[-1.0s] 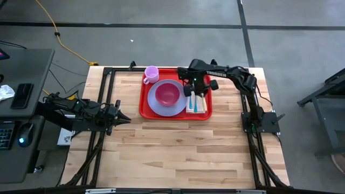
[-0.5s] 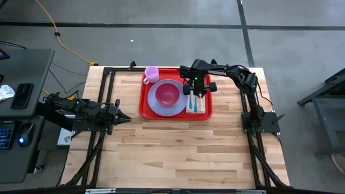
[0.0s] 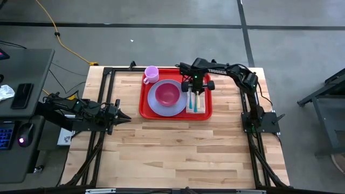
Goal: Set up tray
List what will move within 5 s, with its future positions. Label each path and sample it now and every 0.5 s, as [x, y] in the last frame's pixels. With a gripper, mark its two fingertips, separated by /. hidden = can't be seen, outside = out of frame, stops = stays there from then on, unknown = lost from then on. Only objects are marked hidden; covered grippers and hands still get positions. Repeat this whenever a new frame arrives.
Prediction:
robot's right gripper: [198, 95]/[199, 95] [199, 94]/[200, 94] [200, 93]/[201, 93] [201, 97]/[202, 97] [201, 99]/[202, 99] [199, 98]/[200, 98] [198, 98]/[201, 98] [198, 98]/[201, 98] [201, 89]/[204, 89] [207, 84]/[209, 83] [215, 88]/[218, 86]

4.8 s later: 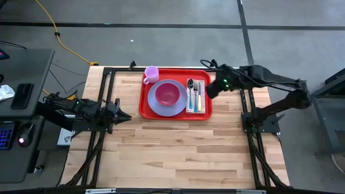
robot's right gripper: [211, 85]/[213, 84] [218, 95]/[219, 94] [219, 105]/[219, 103] [219, 113]/[219, 110] [220, 116]/[219, 113] stops

